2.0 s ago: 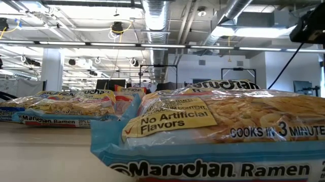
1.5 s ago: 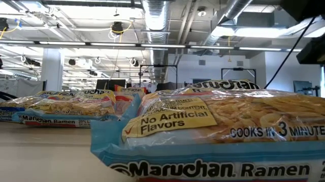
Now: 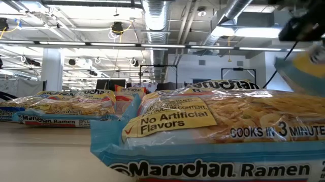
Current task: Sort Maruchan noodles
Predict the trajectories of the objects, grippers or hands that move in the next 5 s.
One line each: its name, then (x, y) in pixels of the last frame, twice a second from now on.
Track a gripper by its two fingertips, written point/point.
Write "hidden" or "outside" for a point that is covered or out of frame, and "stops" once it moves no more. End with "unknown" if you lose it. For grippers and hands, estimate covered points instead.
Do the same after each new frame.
light blue ramen packet: (315, 74) (259, 47) (206, 44) (185, 46) (179, 70) (176, 84) (174, 88) (172, 91) (171, 93) hidden hidden
robot's right gripper: outside (256, 25)/(256, 26) (200, 32)/(200, 32) (184, 36)/(184, 36) (178, 61)/(178, 61) (175, 79)/(175, 79) (173, 83)/(173, 83) (171, 86)/(171, 86) (170, 87)/(172, 85) (176, 79)/(180, 78) (183, 87)/(185, 87)

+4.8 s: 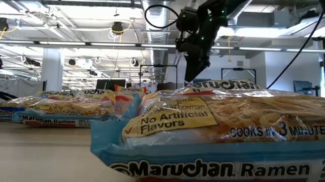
robot's left gripper: outside outside outside outside outside stops
robot's right gripper: (185, 80)/(187, 82) (184, 88)/(185, 87) (187, 92)/(187, 92) (181, 105)/(182, 104) (168, 98)/(171, 98) (175, 101)/(178, 100) (178, 94)/(181, 94) (179, 97)/(181, 97) (178, 98)/(183, 97) (186, 97)/(191, 97) (193, 73)/(197, 75)

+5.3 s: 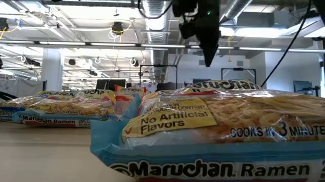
dark blue ramen packet: hidden hidden hidden hidden hidden hidden hidden hidden hidden (204, 79) (215, 73)
robot's left gripper: outside (76, 3)/outside (77, 3)/outside (77, 3)/outside (77, 3)/outside (80, 6)/outside (81, 8)/(82, 1) stops
robot's right gripper: (210, 63)/(210, 66) (250, 54)/(248, 59) (272, 70)/(269, 78) (220, 67)/(221, 75) (201, 81)/(202, 86) (193, 107)/(194, 107) (194, 115)/(195, 115) (195, 112)/(195, 112) (197, 89)/(198, 89) (207, 68)/(208, 68) (219, 64)/(219, 63)

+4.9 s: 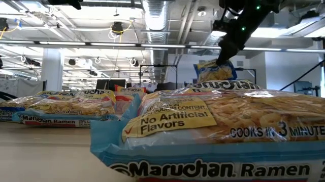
robot's left gripper: (81, 8)/(83, 2) (82, 8)/(83, 2) (82, 9)/(83, 2) (82, 9)/(83, 2) (82, 9)/(83, 2) (82, 9)/(83, 2) (82, 9)/(83, 2) (84, 10)/(84, 3) outside (120, 7)/outside (134, 20)/(134, 9)
robot's right gripper: (217, 63)/(217, 63) (226, 69)/(226, 69) (221, 85)/(221, 85) (223, 95)/(224, 93) (223, 96)/(225, 91) (222, 92)/(225, 85) (223, 89)/(225, 83) (220, 65)/(223, 61) (217, 36)/(222, 35) (223, 14)/(226, 21) outside/(232, 7)

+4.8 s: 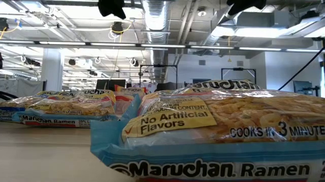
red ramen packet: hidden hidden hidden hidden hidden hidden hidden hidden (153, 108) (159, 106) (171, 93)
robot's left gripper: (125, 17)/(124, 7) (148, 26)/(148, 15) (170, 37)/(169, 26) (194, 62)/(195, 54) (202, 92)/(204, 88) (198, 113)/(201, 114) (190, 126)/(191, 127) (182, 122)/(182, 122) (166, 108)/(166, 108) (168, 106)/(168, 106) (179, 81)/(179, 81)
robot's right gripper: (228, 3)/(230, 14) outside outside outside outside outside outside outside (214, 4)/(218, 14) (218, 34)/(221, 43) (213, 41)/(215, 52)

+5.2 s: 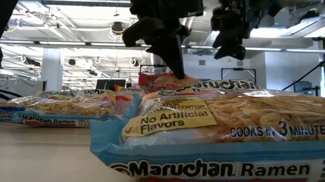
red ramen packet: (176, 86) (182, 80) (186, 76) (185, 77) (184, 81) (187, 83) (192, 76) (194, 69) (192, 63) (186, 53) (185, 50)
robot's left gripper: (182, 75)/(182, 75) (188, 66)/(188, 66) (189, 64)/(189, 64) (188, 64)/(188, 64) (189, 63)/(189, 63) (174, 48)/(174, 48) (149, 17)/(149, 17) (130, 11)/(130, 10) (139, 15)/(139, 8) (152, 22)/(152, 13) (160, 17)/(159, 3)
robot's right gripper: (213, 48)/(215, 59) (207, 57)/(209, 71) (204, 59)/(206, 74) (197, 63)/(199, 81) (197, 73)/(198, 75) (203, 78)/(203, 79) (209, 73)/(209, 74) (208, 63)/(208, 64) (208, 62)/(208, 62) (200, 43)/(200, 44) (199, 42)/(199, 43)

